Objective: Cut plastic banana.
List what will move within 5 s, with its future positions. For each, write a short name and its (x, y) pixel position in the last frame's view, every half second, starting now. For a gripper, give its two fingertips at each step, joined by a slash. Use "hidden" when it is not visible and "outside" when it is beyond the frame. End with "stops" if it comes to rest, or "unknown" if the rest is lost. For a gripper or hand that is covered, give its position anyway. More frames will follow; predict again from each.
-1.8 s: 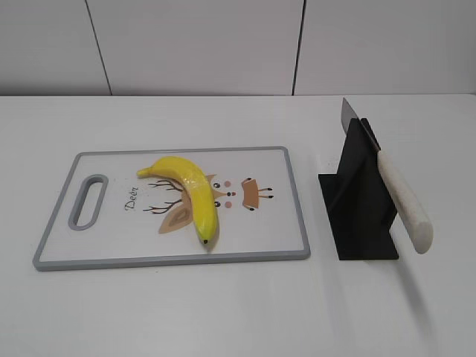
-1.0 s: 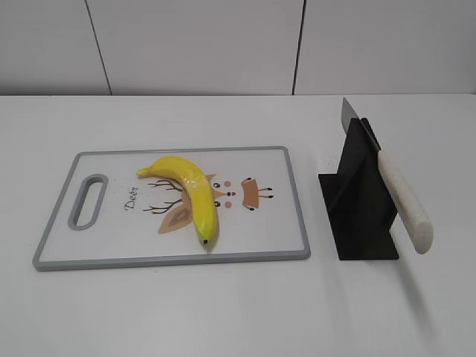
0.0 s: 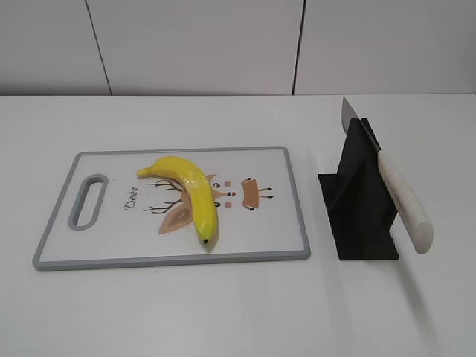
white-handled kitchen knife: (382, 168) (382, 168) (382, 168) (382, 168) (382, 168) (387, 166) (395, 162) (420, 112) (400, 52) (340, 65) (256, 95)
robot's left gripper: outside outside outside outside outside outside outside outside outside outside (23, 53)/(44, 101)
robot's right gripper: outside outside (435, 198)/outside (391, 213)/(440, 203) (376, 232)/(413, 227) (397, 239)/(414, 237) (408, 218)/(425, 216) (446, 161)/(465, 160) (443, 79)/(460, 74) (395, 93)/(400, 80) (319, 109)/(318, 98)

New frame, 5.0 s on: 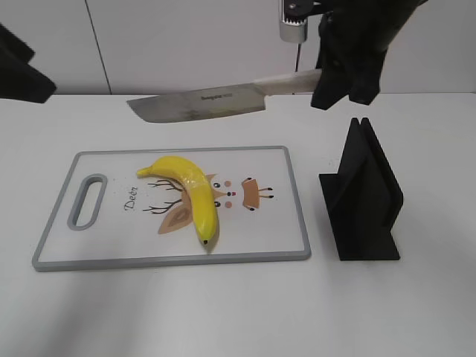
white-handled kitchen knife: (248, 97) (225, 107) (216, 114) (215, 116) (215, 149) (219, 163) (219, 109) (221, 92) (232, 62) (274, 28) (372, 63)
robot's left gripper: (35, 55)/(53, 102) (138, 64)/(137, 106) (151, 117)/(147, 136) (151, 132)/(151, 132) (161, 177)/(161, 177) (167, 193)/(167, 193) (155, 131)/(155, 131) (162, 105)/(161, 129) (104, 9)/(130, 48) outside outside
robot's right gripper: (313, 107)/(311, 97) (291, 120)/(288, 111) (287, 133)/(283, 124) (278, 127)/(275, 118) (273, 165)/(271, 157) (277, 186)/(275, 179) (286, 118)/(282, 110) (286, 102)/(283, 93) (293, 95)/(292, 87) (303, 54)/(312, 50) (378, 89)/(393, 88)

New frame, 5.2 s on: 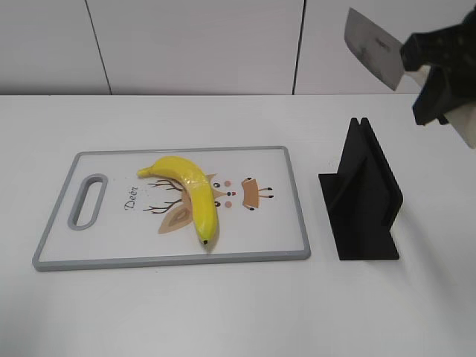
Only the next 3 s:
white-handled kitchen knife: (411, 77) (413, 125) (399, 140) (390, 152) (381, 165) stops
robot's right gripper: (423, 121)/(441, 121) (424, 172)/(442, 172) (410, 186)/(427, 186) (392, 214)/(407, 214) (402, 211)/(465, 210) outside outside

